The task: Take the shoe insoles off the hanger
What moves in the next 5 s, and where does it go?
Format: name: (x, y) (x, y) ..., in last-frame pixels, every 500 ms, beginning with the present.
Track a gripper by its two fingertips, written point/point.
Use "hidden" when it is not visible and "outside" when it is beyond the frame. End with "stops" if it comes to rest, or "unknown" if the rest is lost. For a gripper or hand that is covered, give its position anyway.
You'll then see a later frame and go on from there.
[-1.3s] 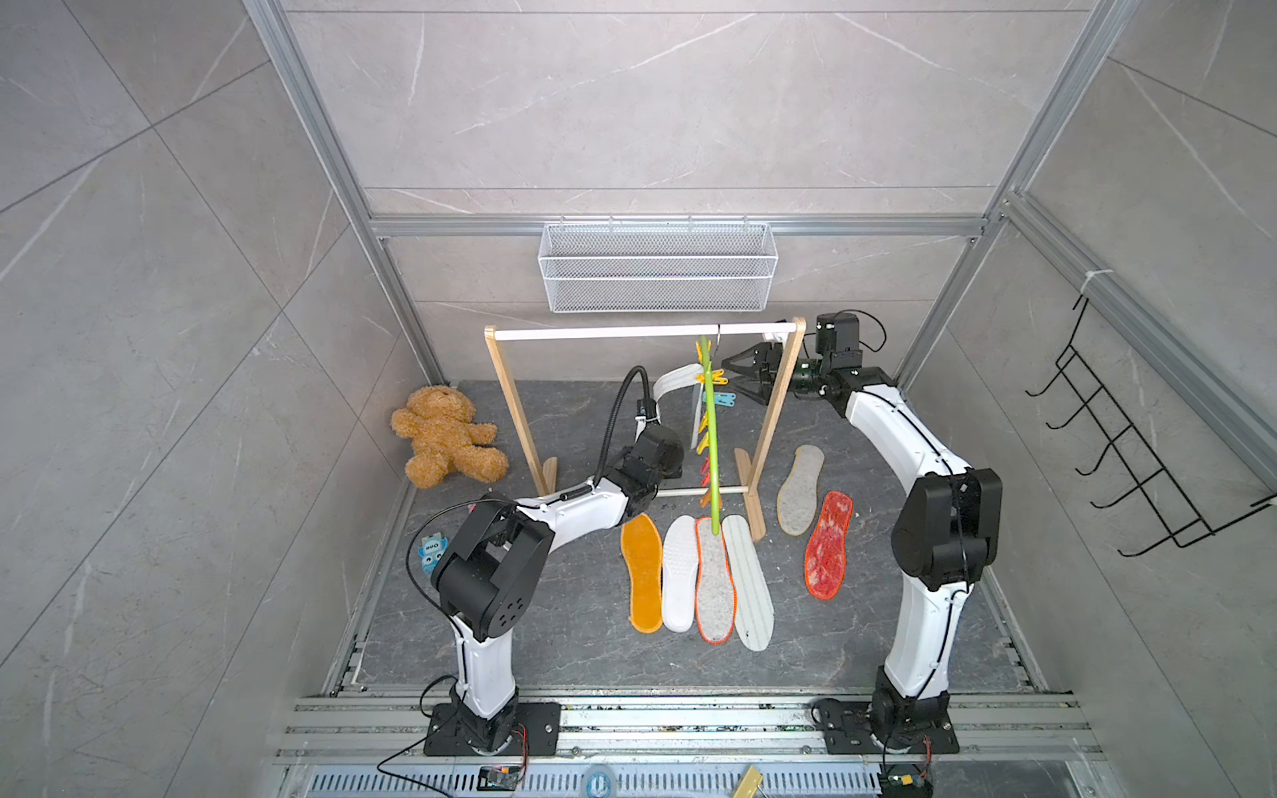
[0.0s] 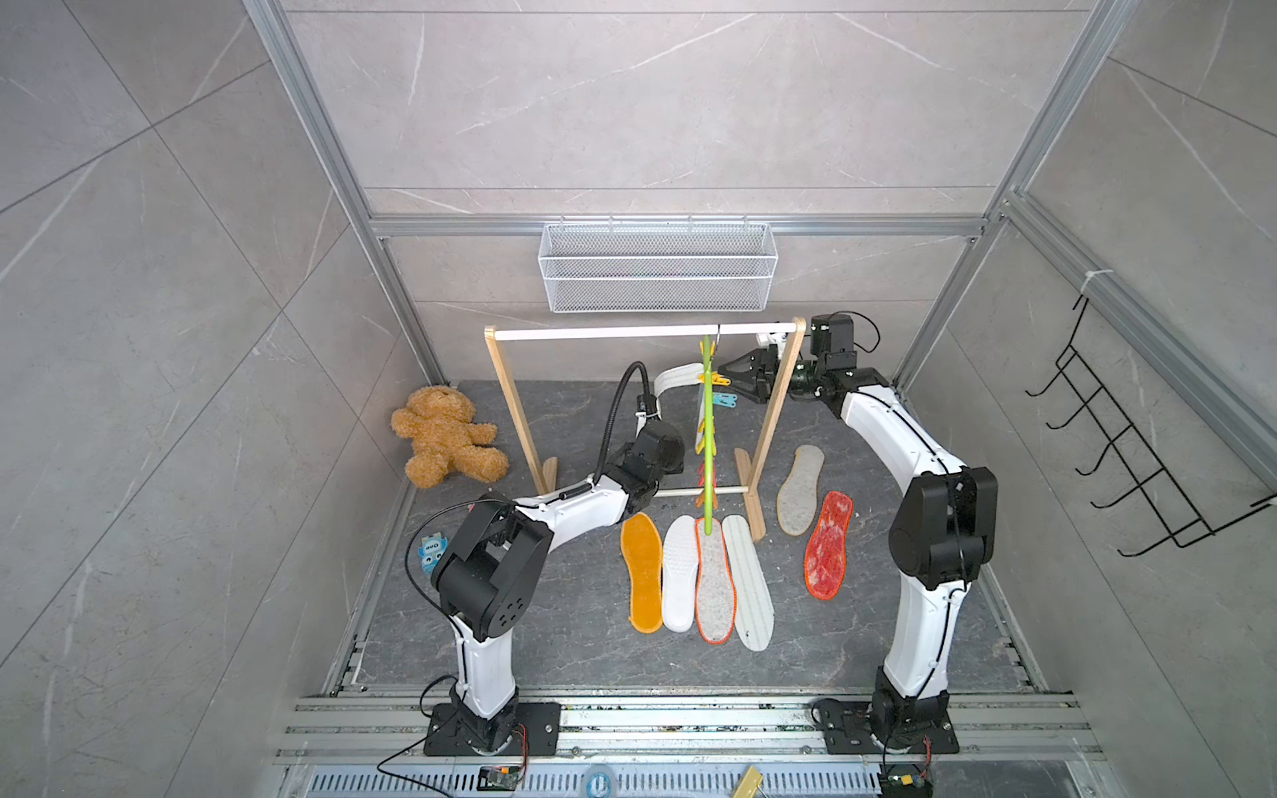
white ribbed insole: (676, 379) (676, 379) (672, 381) (671, 384) (665, 385) (652, 385) (617, 383) (619, 385) (620, 391) (628, 408) (626, 433)
left gripper: (657, 415)/(663, 415) (657, 415)/(663, 415) (652, 417)/(658, 417) (649, 419)/(655, 419) (645, 421)/(651, 421) (640, 421)/(646, 421) (636, 421)/(642, 421) (636, 421)/(642, 421) (635, 427)/(641, 427) (638, 449)/(644, 449) (632, 479)/(638, 479)
right gripper: (716, 369)/(722, 385) (716, 369)/(722, 383) (714, 369)/(720, 383) (714, 369)/(720, 382) (714, 368)/(720, 381) (714, 366)/(719, 380) (714, 365)/(718, 379) (708, 365)/(718, 387) (726, 359)/(738, 387) (793, 377)/(798, 408) (800, 405)/(810, 435)

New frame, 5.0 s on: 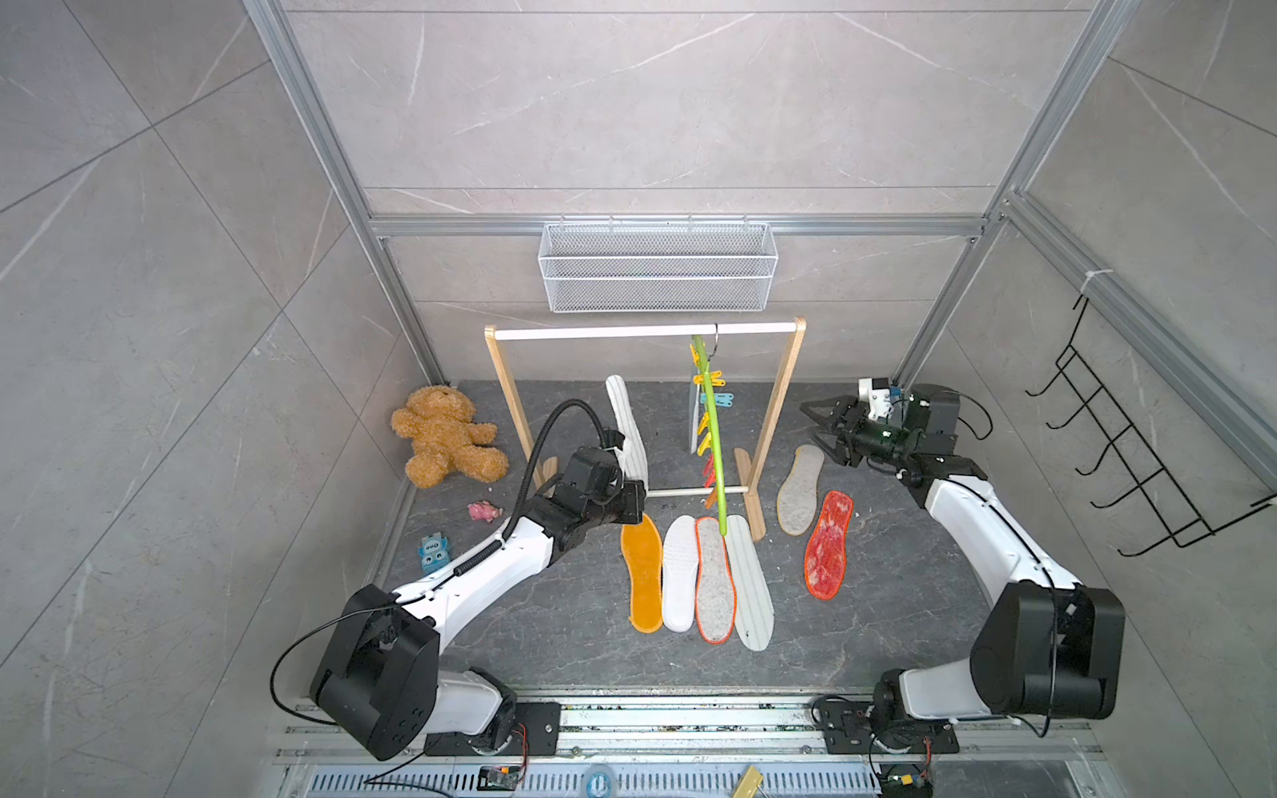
white ribbed insole: (626, 433) (620, 475) (607, 543) (603, 567) stops
left gripper: (632, 479)/(638, 479) (629, 527)/(635, 525) (611, 587)/(617, 583) (607, 609)/(613, 605) (607, 613)/(614, 608) (598, 615)/(610, 608) (591, 610)/(607, 602) (593, 581)/(608, 570) (599, 548)/(615, 539) (610, 518)/(630, 513) (623, 496)/(643, 493)
right gripper: (800, 405)/(810, 435) (800, 439)/(812, 465) (798, 457)/(812, 481) (798, 459)/(810, 481) (798, 459)/(810, 481) (798, 459)/(810, 481) (798, 461)/(810, 483) (798, 469)/(811, 493) (807, 472)/(822, 497) (823, 467)/(840, 493) (831, 462)/(850, 490)

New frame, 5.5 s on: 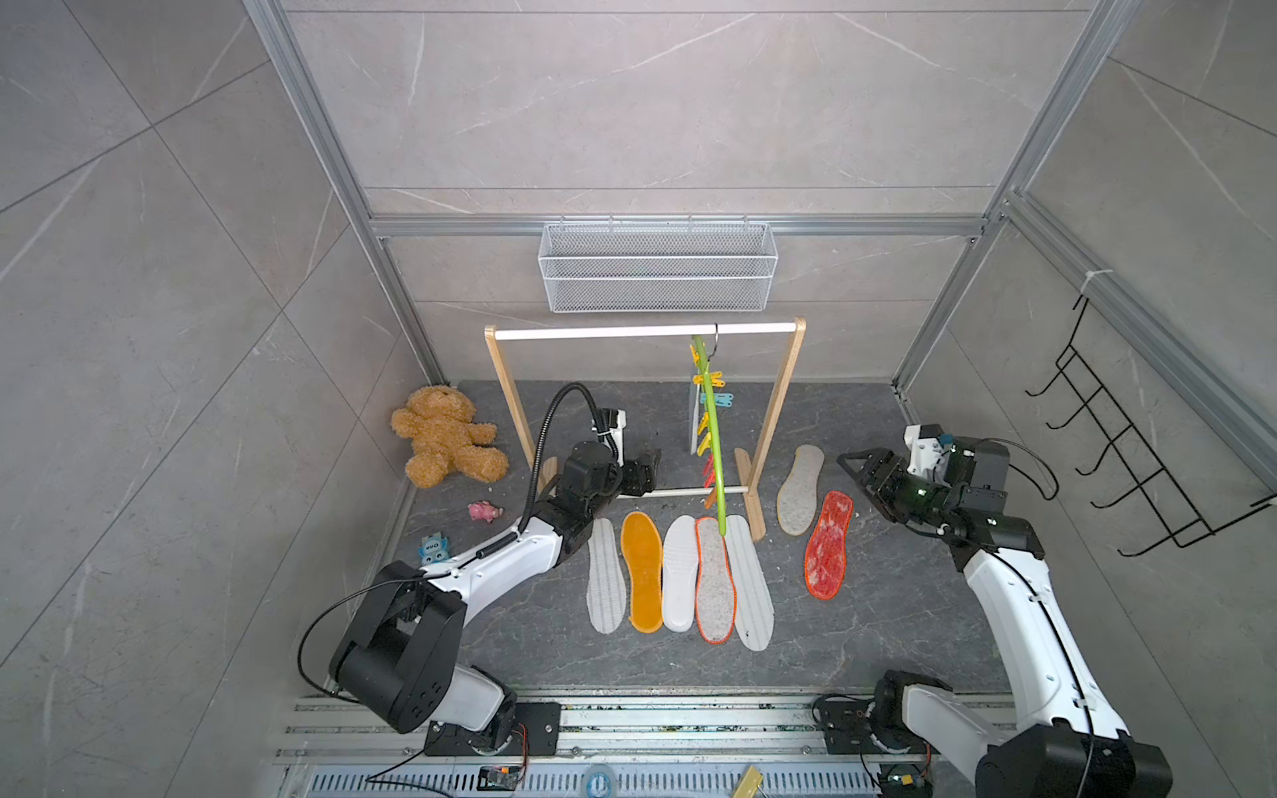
blue-grey insole: (692, 417) (692, 417) (692, 417) (692, 417) (692, 417) (692, 417) (684, 414) (682, 411) (681, 407) (676, 401) (673, 391)
left gripper: (636, 475)/(657, 473) (654, 469)/(674, 467) (670, 463)/(690, 461) (678, 454)/(697, 453) (686, 445)/(704, 445) (690, 443)/(701, 443) (684, 440)/(691, 440) (681, 437)/(687, 437) (676, 431)/(682, 431) (667, 422)/(673, 422) (660, 411)/(666, 411)
right gripper: (838, 457)/(860, 487) (839, 457)/(861, 487) (840, 457)/(862, 487) (839, 456)/(862, 487) (838, 455)/(862, 487) (840, 453)/(862, 485) (840, 442)/(860, 474) (842, 418)/(860, 452) (846, 388)/(860, 423) (839, 365)/(850, 399) (821, 352)/(830, 383)

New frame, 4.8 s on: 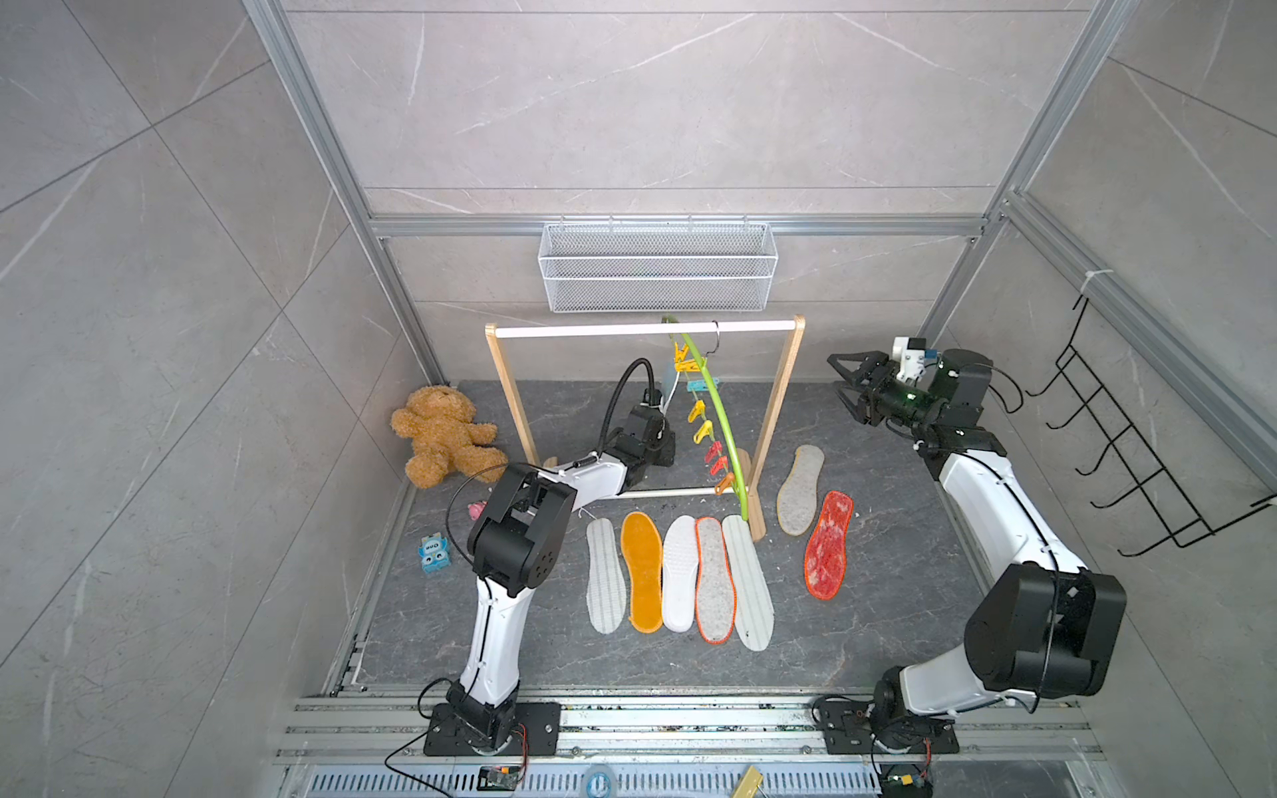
blue-grey insole: (670, 397) (676, 383) (680, 369) (686, 361) (688, 362) (687, 361) (686, 361) (686, 363) (680, 369) (663, 377) (658, 378)
left gripper: (660, 415)/(666, 415) (660, 405)/(666, 405) (661, 390)/(667, 390) (664, 383)/(670, 383) (666, 385)/(672, 385) (666, 385)/(672, 385) (666, 385)/(672, 385) (666, 387)/(672, 387) (662, 393)/(668, 393) (653, 402)/(659, 402) (648, 404)/(654, 404)
right gripper: (828, 357)/(838, 389) (810, 345)/(818, 375) (782, 340)/(791, 369) (757, 337)/(767, 365) (738, 338)/(747, 362) (727, 337)/(737, 358) (722, 338)/(731, 354) stops

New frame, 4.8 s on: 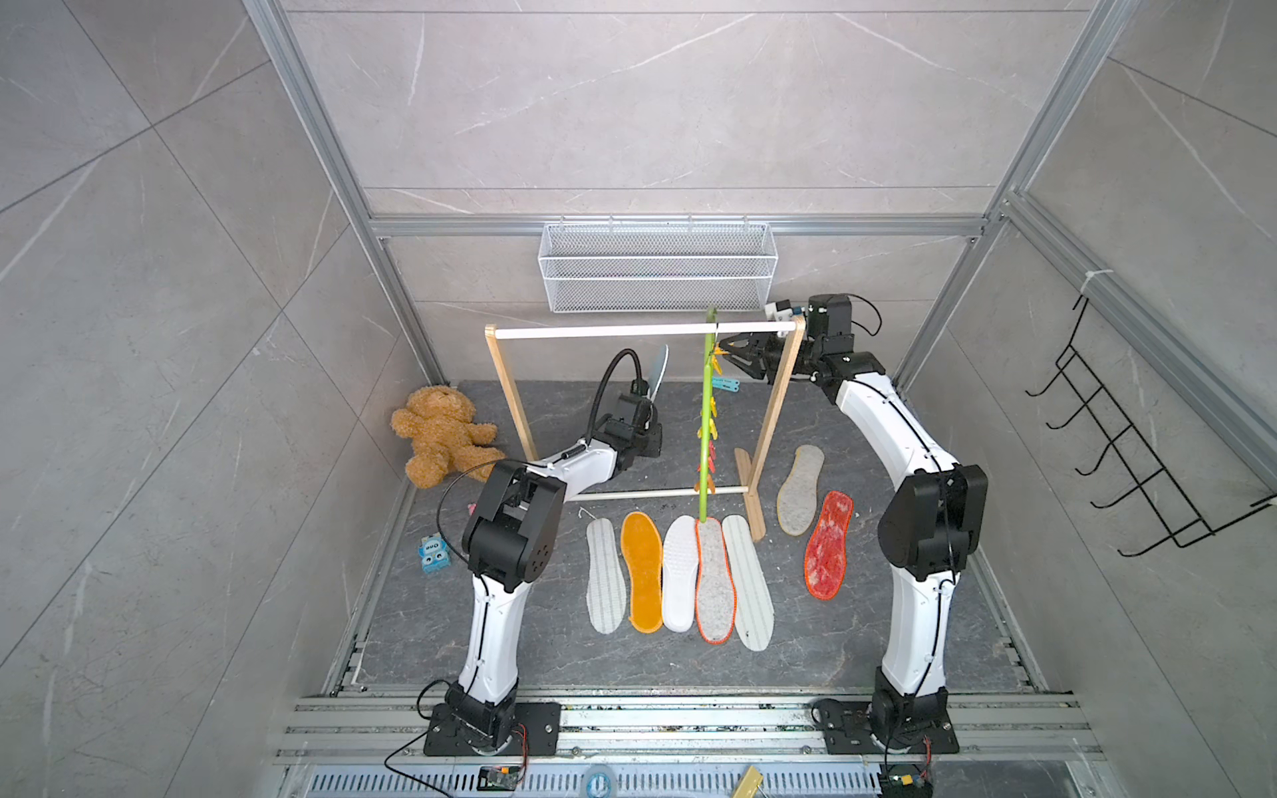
blue-grey insole: (658, 377) (657, 379) (648, 395) (640, 411) (629, 430) (614, 452) (599, 473) (582, 499) (579, 520) (585, 529) (583, 531)
left gripper: (648, 403)/(654, 403) (646, 405)/(652, 405) (640, 423)/(646, 423) (633, 440)/(639, 440) (623, 460)/(629, 460) (610, 482)/(616, 482) (596, 505)/(602, 505) (580, 534)/(586, 534) (576, 557)/(582, 557) (580, 567)/(586, 567) (579, 569)/(585, 569)
right gripper: (716, 341)/(724, 357) (714, 337)/(728, 363) (744, 364)/(759, 392) (774, 391)/(790, 421) (795, 415)/(812, 446) (801, 436)/(820, 464) (811, 452)/(831, 479) (817, 460)/(837, 488) stops

